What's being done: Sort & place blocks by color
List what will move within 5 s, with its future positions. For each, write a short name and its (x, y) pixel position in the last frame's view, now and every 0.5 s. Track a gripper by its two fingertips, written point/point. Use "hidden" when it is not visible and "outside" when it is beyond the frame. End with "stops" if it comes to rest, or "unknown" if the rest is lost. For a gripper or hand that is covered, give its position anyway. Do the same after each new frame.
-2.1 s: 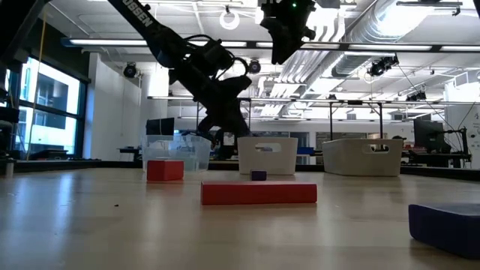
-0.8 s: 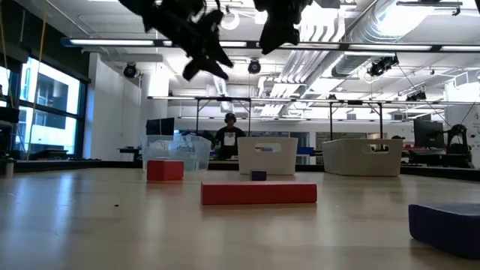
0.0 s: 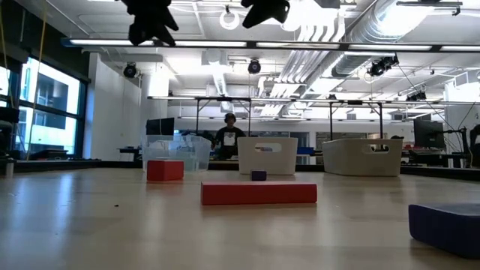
long red block: (259, 193) (259, 193) (259, 193) (259, 193) (259, 193) (257, 189) (252, 178) (243, 137) (256, 111) (290, 105) (324, 96)
robot's left gripper: (175, 37)/(176, 31) (164, 35)/(165, 30) (160, 33)/(161, 28) (160, 34)/(162, 28) (160, 34)/(162, 29) (160, 34)/(161, 29) (160, 35)/(162, 30) stops
robot's right gripper: (246, 7)/(247, 26) outside/(251, 22) (271, 37)/(263, 60) (268, 118)/(258, 126) (281, 178)/(268, 174) (297, 203)/(282, 194) (290, 197)/(285, 194) (259, 130)/(258, 129) (275, 111)/(274, 108) (305, 103)/(304, 99) (335, 96)/(338, 93)

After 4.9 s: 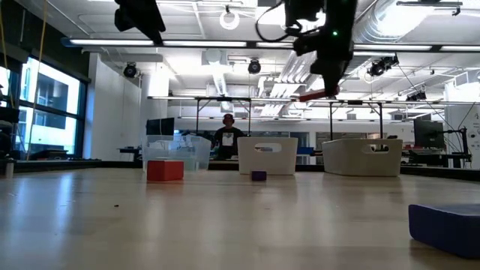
long red block: (319, 94) (343, 103) (349, 127) hidden hidden hidden hidden hidden hidden hidden hidden
robot's left gripper: (161, 37)/(163, 33) (171, 39)/(173, 35) (176, 63)/(179, 62) (180, 91)/(183, 90) (194, 89)/(197, 87) (194, 88)/(199, 85) (175, 96)/(182, 90) (139, 82)/(143, 76) (84, 80)/(91, 73) (22, 79)/(34, 72) outside
robot's right gripper: (329, 96)/(331, 92) (349, 107)/(354, 104) (355, 134)/(361, 133) (358, 154)/(365, 153) (357, 159)/(364, 158) (352, 156)/(364, 154) (355, 139)/(365, 137) (345, 125)/(355, 123) (336, 118)/(346, 118) (328, 115)/(338, 116) (322, 112)/(332, 113)

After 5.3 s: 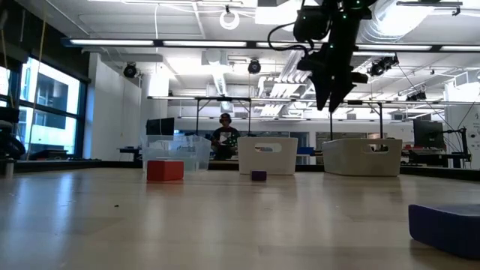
green block: hidden hidden hidden hidden hidden (83, 69) (112, 70) (147, 70) (158, 97) (169, 124) (172, 142)
robot's left gripper: outside outside outside outside outside (76, 71)/(76, 71) (128, 66)/(128, 66) (156, 69)/(156, 69) (168, 86)/(168, 86) (176, 123)/(176, 123) (180, 142)/(180, 142)
robot's right gripper: (321, 111)/(331, 112) (319, 109)/(328, 111) (319, 109)/(328, 111) (319, 109)/(329, 111) (319, 109)/(329, 111) (313, 108)/(322, 110) (303, 104)/(313, 107) (290, 98)/(300, 101) (281, 93)/(291, 97) stops

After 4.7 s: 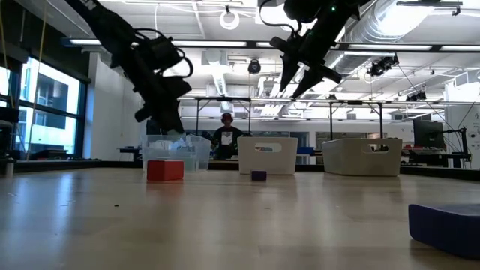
green block: (174, 135) (172, 145) (172, 146) (175, 163) stops
robot's left gripper: (180, 133)/(180, 133) (180, 145)/(180, 145) (177, 147)/(179, 146) (176, 147)/(180, 146) (183, 136)/(186, 135) (176, 105)/(180, 103) (166, 102)/(171, 99) stops
robot's right gripper: (281, 92)/(292, 98) (280, 92)/(292, 98) (274, 86)/(286, 94) (270, 78)/(283, 89) (265, 72)/(281, 84) (264, 74)/(280, 87) (249, 97)/(266, 111) (252, 135)/(273, 146) (248, 154)/(269, 163) (248, 161)/(269, 168) (245, 174)/(267, 181)

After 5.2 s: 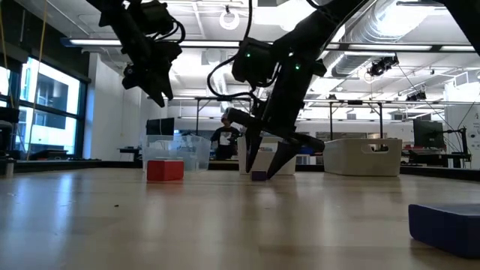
small purple block: (258, 175) (263, 175) (266, 175) (265, 169) (256, 140) (262, 113) hidden hidden (269, 149) (269, 149) hidden
robot's left gripper: (166, 102)/(170, 100) (166, 102)/(170, 100) (166, 102)/(169, 100) (167, 102)/(170, 100) (167, 102)/(170, 99) (167, 102)/(170, 99) (167, 102)/(171, 99) (168, 101)/(173, 98) (173, 97)/(179, 93) (171, 94)/(178, 88) (162, 95)/(169, 90)
robot's right gripper: (249, 175)/(268, 181) (262, 181)/(276, 184) (269, 184)/(281, 186) (269, 181)/(277, 183) (249, 137)/(256, 139) (259, 112)/(264, 112) (265, 131)/(270, 132) (266, 150)/(269, 150) stops

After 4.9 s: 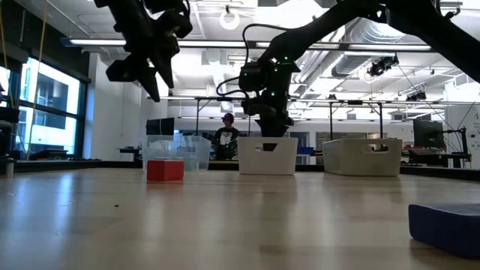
short red block: (165, 170) (165, 170) (165, 170) (165, 170) (165, 170) (165, 170) (164, 170) (173, 149) (184, 122) (191, 92) (192, 71)
robot's left gripper: (163, 95)/(170, 89) (161, 94)/(168, 89) (136, 101)/(152, 94) (146, 115)/(162, 108) (147, 155)/(165, 152) (149, 177)/(168, 176) (154, 180)/(168, 180) (165, 177)/(168, 177) (180, 135)/(181, 135) (187, 96)/(187, 96) (186, 78)/(186, 78)
robot's right gripper: (266, 151)/(270, 151) (267, 150)/(271, 151) (259, 126)/(264, 128) (264, 104)/(270, 106) (272, 104)/(278, 106) (272, 104)/(278, 106) (271, 104)/(276, 106) (270, 103)/(275, 106) (261, 94)/(265, 100) (251, 82)/(257, 92) (224, 64)/(230, 77)

